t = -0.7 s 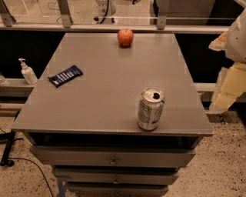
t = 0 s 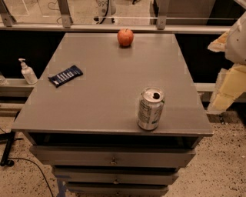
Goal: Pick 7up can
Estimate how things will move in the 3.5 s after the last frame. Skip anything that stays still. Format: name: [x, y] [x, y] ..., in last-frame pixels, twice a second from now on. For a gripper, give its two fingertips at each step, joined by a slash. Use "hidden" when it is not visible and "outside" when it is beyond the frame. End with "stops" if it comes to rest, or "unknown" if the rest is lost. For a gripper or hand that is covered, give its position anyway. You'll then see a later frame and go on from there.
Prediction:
silver 7up can: [150, 109] [150, 109] [150, 109] [149, 109] [147, 109] [146, 106] [146, 95] [145, 84]
robot gripper: [209, 48]/[208, 111] [190, 63]/[186, 117] [172, 78]/[165, 124] [154, 82]/[146, 124] [146, 86]/[140, 125] [143, 86]/[137, 123] [142, 79]/[137, 108] [142, 72]/[137, 94]

